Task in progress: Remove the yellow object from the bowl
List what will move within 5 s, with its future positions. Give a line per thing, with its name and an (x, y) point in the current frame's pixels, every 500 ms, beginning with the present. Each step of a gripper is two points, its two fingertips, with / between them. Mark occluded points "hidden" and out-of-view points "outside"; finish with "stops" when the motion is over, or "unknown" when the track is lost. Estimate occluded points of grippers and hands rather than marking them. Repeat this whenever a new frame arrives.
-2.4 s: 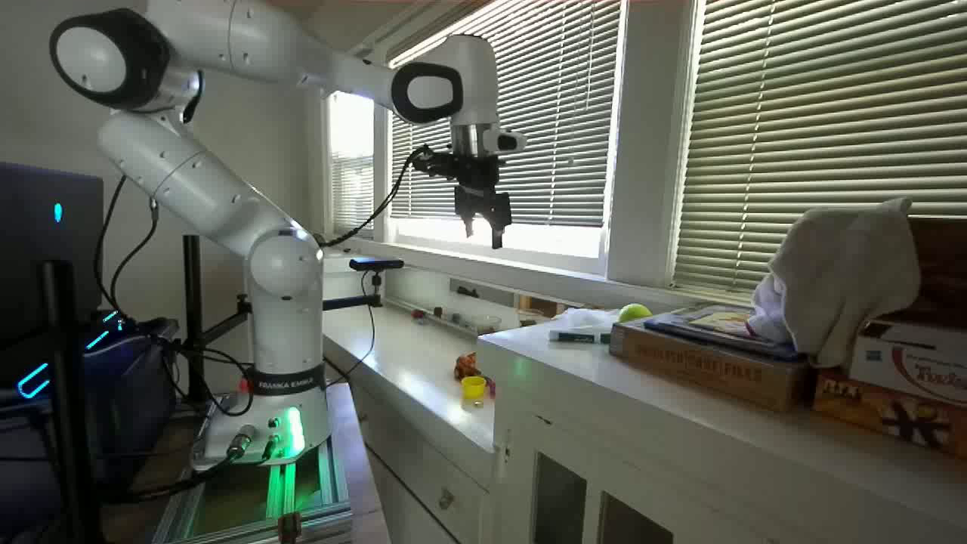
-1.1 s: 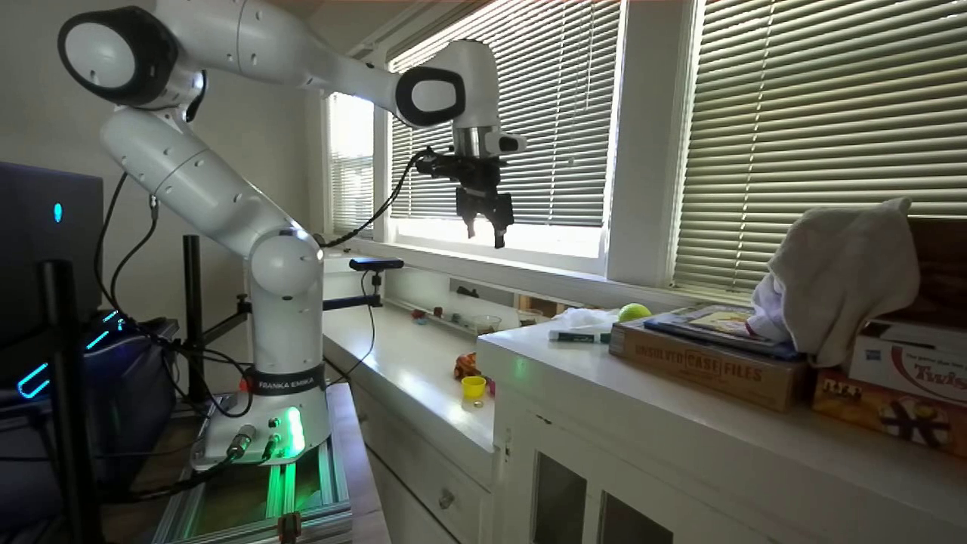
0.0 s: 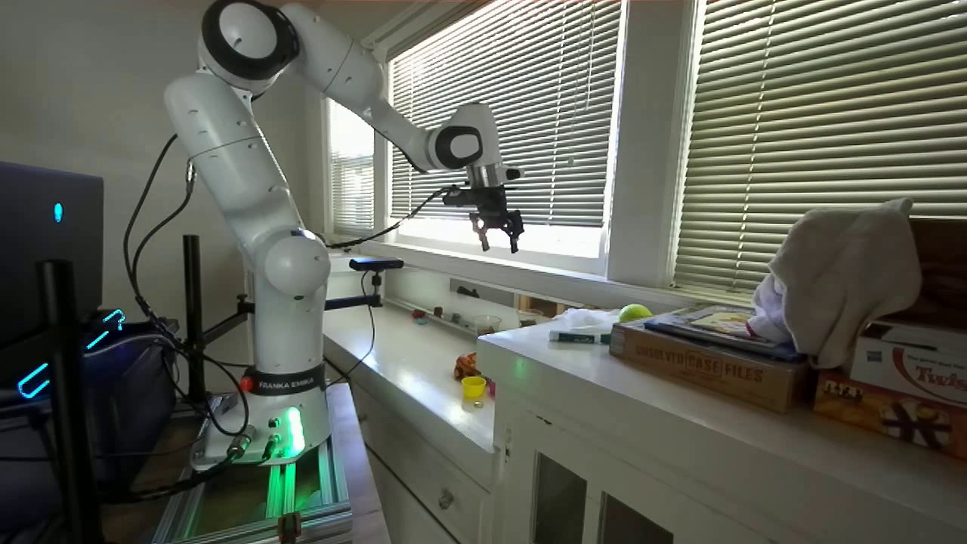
gripper: (515, 251)/(488, 250) (517, 252)/(490, 251) (521, 261)/(494, 259) (511, 279)/(484, 276) (494, 285)/(469, 280) (495, 295)/(472, 291) (499, 298)/(476, 293) (496, 299)/(474, 294) (492, 305)/(471, 299) (494, 313)/(476, 307) (495, 317)/(477, 310)

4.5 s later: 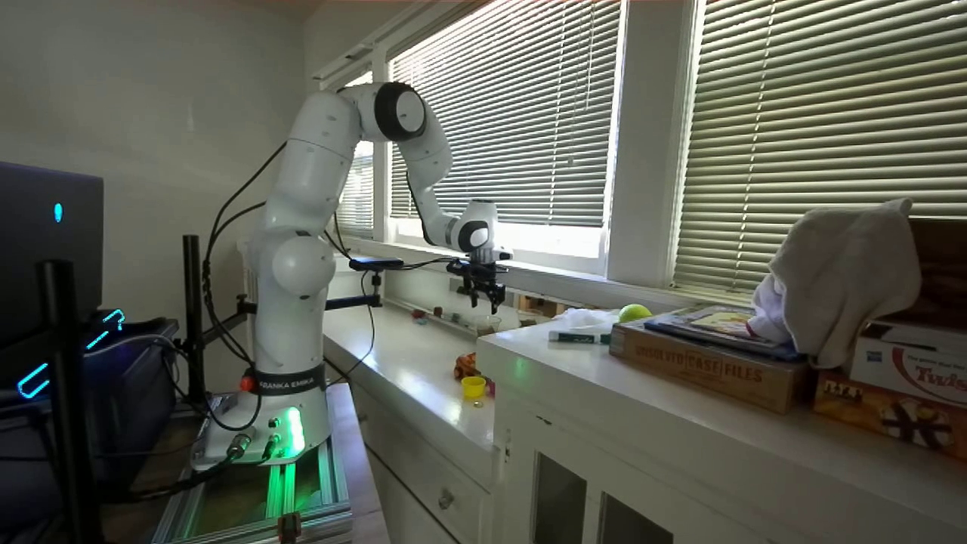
small yellowish-brown toy: (485, 329) (485, 329) (485, 329) (485, 329) (485, 329) (485, 329) (485, 329) (485, 320) (476, 302) (456, 300) (444, 315)
gripper: (494, 313)/(475, 307) (495, 316)/(477, 310) (493, 321)/(480, 317) (494, 326)/(481, 321) (492, 328)/(481, 324) (492, 331)/(481, 327) (490, 330)/(484, 329) (488, 325)/(483, 323) (488, 297)/(482, 295) (461, 296)/(455, 294) (448, 319)/(441, 317)

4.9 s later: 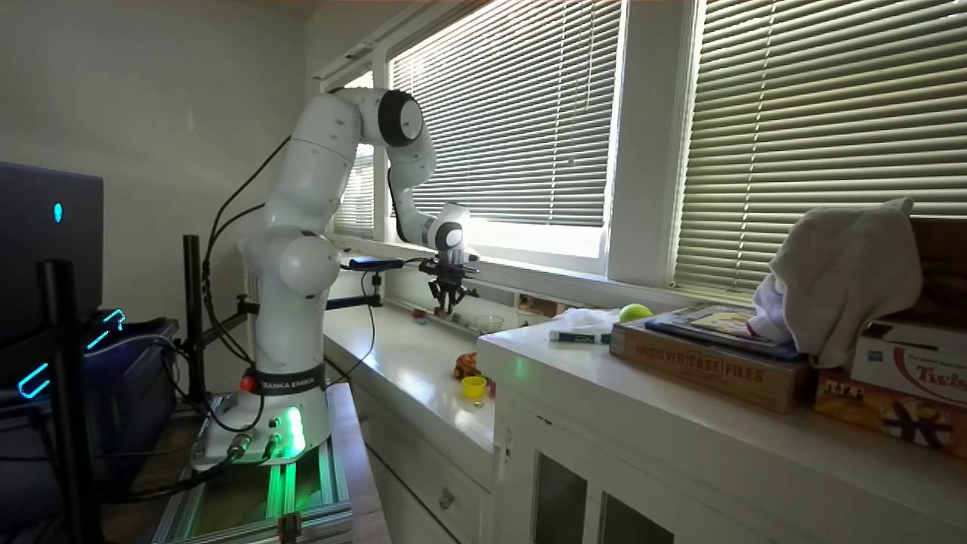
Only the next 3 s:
small yellowish-brown toy: (444, 311) (443, 324) (441, 336) (440, 348) stops
gripper: (449, 313)/(443, 311) (451, 331)/(444, 330) (451, 338)/(444, 337) (456, 337)/(439, 335) (461, 324)/(436, 321) (464, 304)/(439, 302) (467, 289)/(446, 286)

